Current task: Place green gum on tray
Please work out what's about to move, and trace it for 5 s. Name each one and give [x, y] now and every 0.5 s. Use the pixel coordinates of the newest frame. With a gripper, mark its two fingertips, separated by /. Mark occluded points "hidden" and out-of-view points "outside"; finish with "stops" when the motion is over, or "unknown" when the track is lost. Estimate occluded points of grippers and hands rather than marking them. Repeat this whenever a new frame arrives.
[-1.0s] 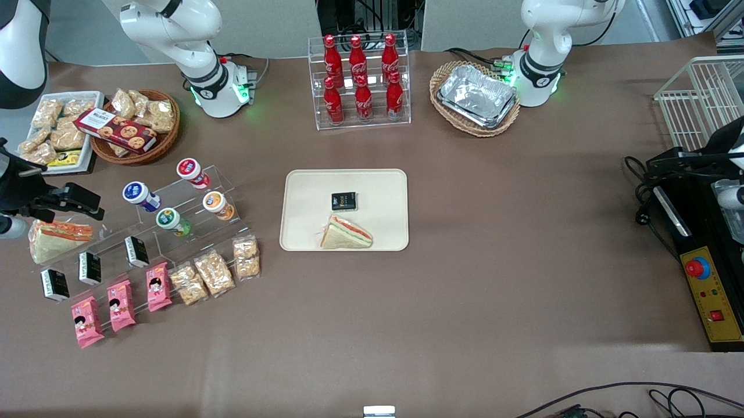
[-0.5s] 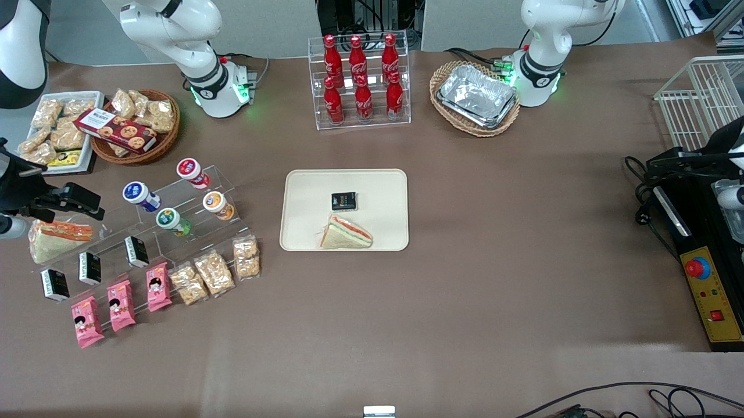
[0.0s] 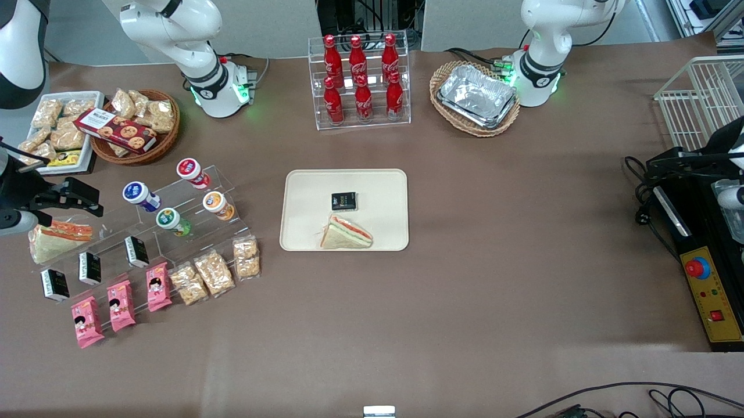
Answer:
green gum bottle: [173, 222] [173, 222] [173, 222] [173, 222] [173, 222] [173, 222] [173, 222] [172, 223] [170, 224] [136, 215] [142, 192]
gripper: [56, 222]/[102, 213] [72, 229]/[115, 219] [107, 229]/[145, 219] [131, 227]/[165, 218] [141, 226]/[174, 217] [142, 229]/[176, 219] [150, 231]/[183, 221] [157, 230]/[180, 223] [156, 231]/[176, 226] [116, 224]/[139, 218] [113, 193]/[140, 188]

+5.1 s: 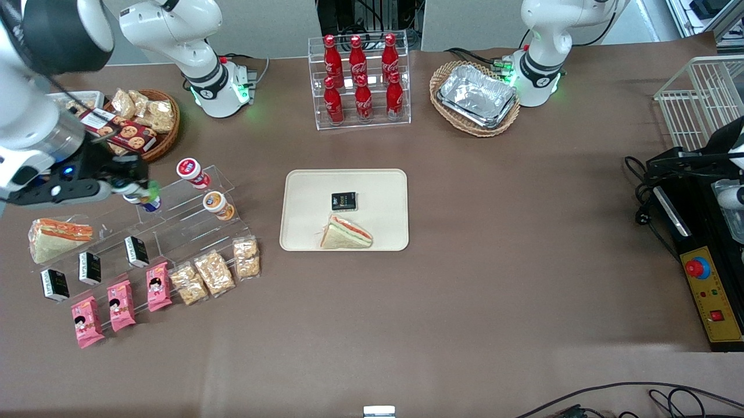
green gum bottle: [143, 189] [212, 169] [268, 182] [295, 188] [300, 190] stops
gripper: [118, 190]/[146, 185] [193, 162]/[218, 163] [251, 180]/[273, 183] [283, 186]/[302, 189] [289, 189]/[306, 192] [293, 185]/[310, 188] [291, 185]/[311, 188] [287, 188]/[315, 192] [277, 172]/[312, 177] [234, 157]/[273, 166] [175, 174]/[218, 178]

